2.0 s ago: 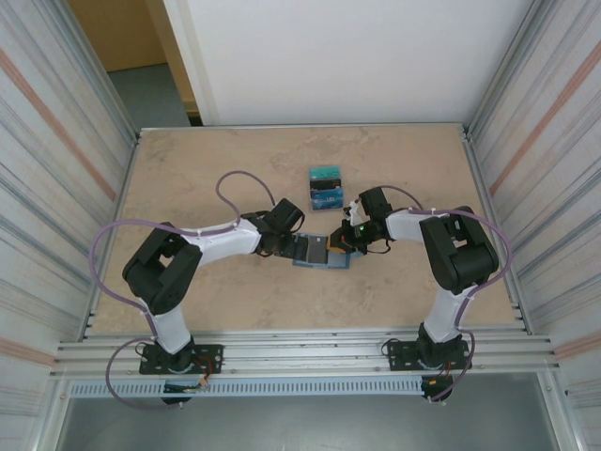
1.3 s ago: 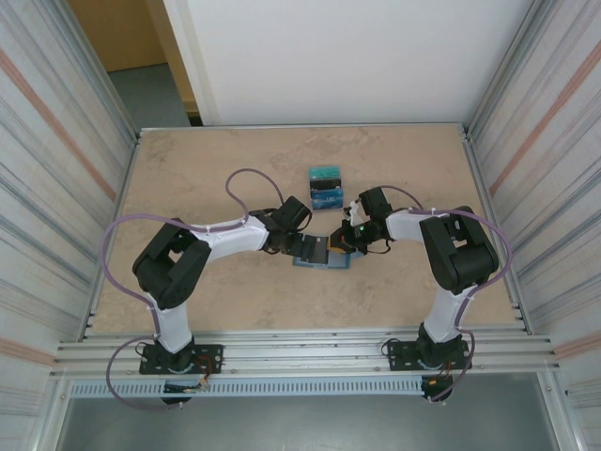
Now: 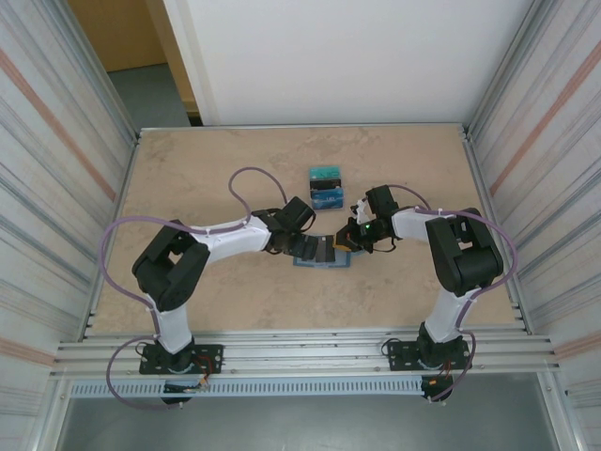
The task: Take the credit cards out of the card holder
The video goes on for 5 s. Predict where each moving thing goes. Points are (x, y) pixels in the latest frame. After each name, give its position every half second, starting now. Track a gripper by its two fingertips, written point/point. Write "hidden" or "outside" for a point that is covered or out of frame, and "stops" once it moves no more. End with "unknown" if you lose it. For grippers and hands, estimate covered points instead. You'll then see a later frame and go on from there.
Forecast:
black credit card: (325, 249) (325, 249) (325, 249) (324, 249) (335, 244) (340, 230) (331, 221) (319, 218) (308, 214) (298, 199) (298, 190)
robot's left gripper: (279, 239)/(309, 247) (284, 240)/(313, 248) (284, 240)/(313, 249) (283, 241)/(313, 250) (281, 242)/(311, 251) (277, 220)/(306, 230) (298, 204)/(316, 221) (315, 219)/(316, 223) (306, 217)/(306, 217) (287, 196)/(287, 196) (291, 187)/(291, 187)
robot's right gripper: (334, 243)/(335, 244) (334, 244)/(335, 245) (332, 244)/(336, 246) (329, 246)/(330, 246) (343, 239)/(343, 239) (349, 222)/(350, 222) (330, 222)/(331, 222) (326, 221)/(326, 221) (331, 219)/(340, 211) (322, 212)/(331, 209) (305, 197)/(307, 195)

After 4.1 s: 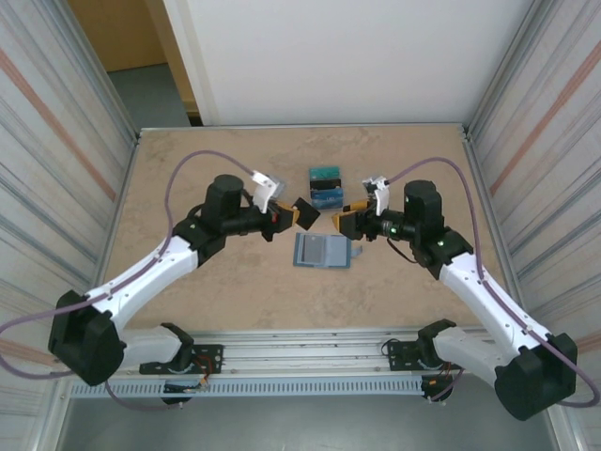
black credit card: (305, 213) (297, 195) (300, 190) (306, 188) (309, 198) (311, 215) (313, 212) (321, 186) (326, 181) stops
robot's left gripper: (297, 212)/(298, 212) (287, 195)/(287, 195) (291, 185)/(291, 185) (292, 187)/(295, 189) (288, 173)/(302, 193) (306, 190)/(312, 205) (315, 205)/(315, 205) (321, 179)/(321, 179) (331, 171)/(331, 171) stops
robot's right gripper: (334, 216)/(344, 208) (315, 211)/(322, 209) (305, 195)/(306, 194) (310, 197)/(310, 197) (319, 212)/(319, 211) (320, 223)/(320, 223) (321, 224)/(324, 218) (343, 200)/(371, 195) (364, 195)/(396, 200) (372, 193)/(405, 200) (372, 193)/(405, 200)

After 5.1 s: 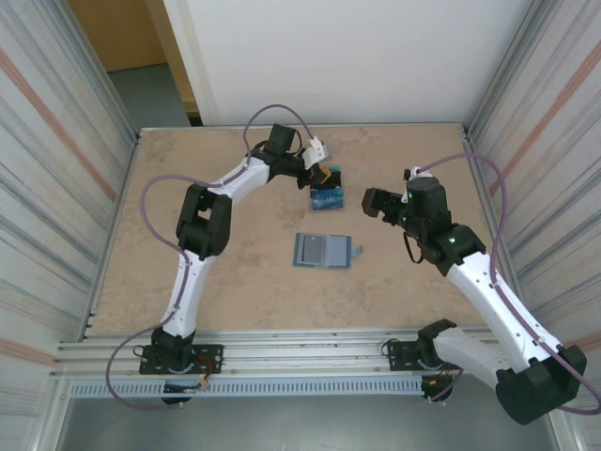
robot's left gripper: (330, 173)/(330, 173) (330, 175)/(330, 176) (326, 184)/(327, 184) (322, 183)/(324, 190) (324, 162)/(326, 172) (278, 151)/(302, 174) (212, 193)/(246, 194) (209, 212)/(243, 209) (212, 214)/(245, 210) stops
robot's right gripper: (372, 193)/(405, 200) (373, 192)/(406, 200) (373, 192)/(406, 200) (374, 193)/(406, 200) (371, 192)/(405, 200) (349, 212)/(375, 214) (302, 242)/(324, 238) (301, 254)/(321, 250) (303, 255)/(318, 252) (306, 263)/(314, 261) (314, 260)/(324, 257)

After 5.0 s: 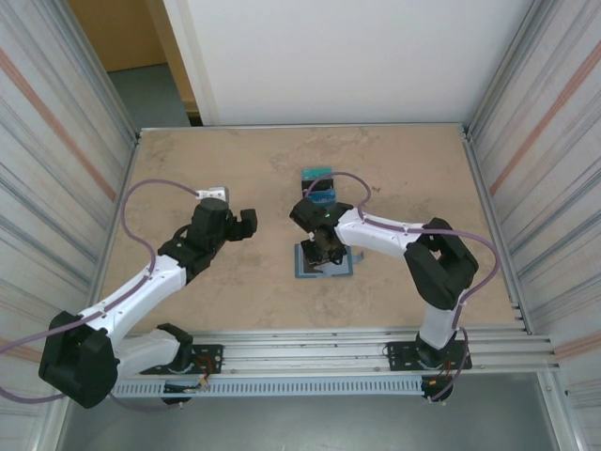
robot's left gripper: (215, 216)/(248, 212) (220, 217)/(254, 215) (246, 229)/(279, 234) (261, 243)/(291, 252) (270, 246)/(299, 256) (270, 246)/(300, 256) (271, 246)/(300, 256) (270, 246)/(299, 256) (268, 247)/(298, 257) (267, 248)/(297, 258) (270, 243)/(300, 253)
robot's right gripper: (313, 260)/(324, 257) (335, 251)/(345, 250) (342, 246)/(354, 246) (326, 241)/(334, 243) (323, 249)/(329, 251) (321, 253)/(326, 254) (320, 256)/(324, 257) (321, 256)/(322, 256) (324, 253)/(324, 253) (331, 253)/(331, 253) (333, 254)/(333, 254)

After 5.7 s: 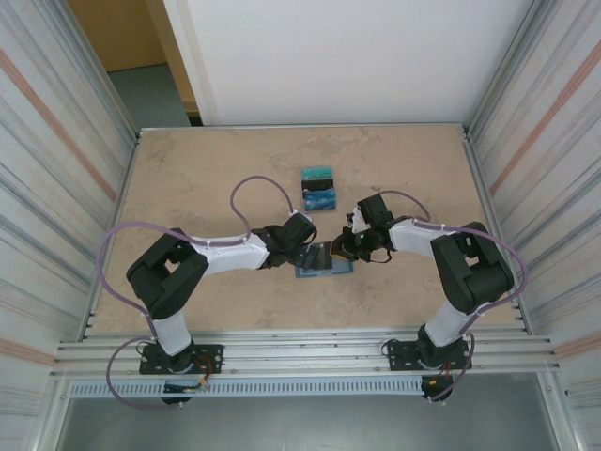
black credit card: (322, 256) (322, 256) (322, 256) (326, 255) (334, 253) (339, 251) (331, 248) (323, 244) (315, 238) (308, 226) (302, 213)
robot's left gripper: (282, 238)/(310, 251) (281, 239)/(310, 252) (281, 240)/(310, 252) (281, 240)/(310, 252) (281, 240)/(310, 253) (276, 238)/(306, 250) (279, 206)/(305, 222) (302, 221)/(315, 240) (314, 236)/(314, 238) (309, 230)/(309, 230) (296, 210)/(296, 210)
robot's right gripper: (331, 252)/(333, 253) (329, 254)/(332, 257) (326, 254)/(330, 256) (324, 254)/(327, 255) (332, 252)/(333, 252) (346, 245)/(346, 245) (340, 234)/(340, 234) (323, 236)/(324, 236) (321, 238)/(321, 237) (327, 231)/(333, 226) (328, 218)/(336, 213)

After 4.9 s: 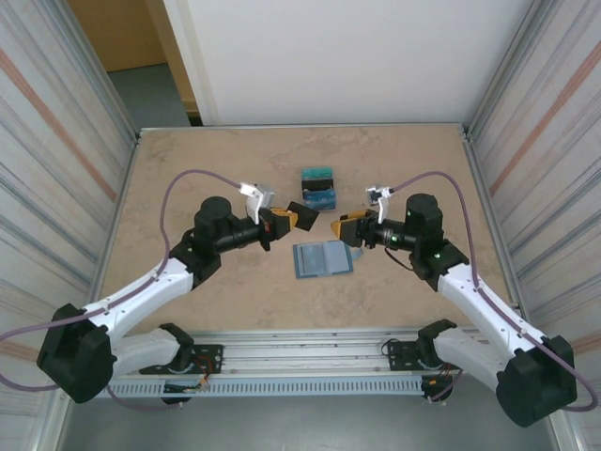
black credit card: (302, 216) (302, 203) (302, 202) (304, 209) (305, 211) (307, 214) (308, 216) (314, 196) (319, 181) stops
robot's left gripper: (296, 215)/(296, 215) (295, 202)/(295, 202) (296, 200)/(296, 201) (285, 199)/(296, 211) (301, 204)/(310, 226) (313, 221)/(315, 229) (310, 213)/(310, 213) (314, 186)/(314, 186) (322, 174)/(322, 175) stops
robot's right gripper: (333, 223)/(341, 218) (311, 213)/(316, 207) (309, 205)/(310, 204) (313, 211)/(313, 211) (319, 227)/(319, 227) (320, 234)/(320, 234) (320, 232)/(327, 221) (332, 213)/(357, 205) (349, 204)/(380, 205) (353, 202)/(384, 204) (355, 201)/(386, 203)

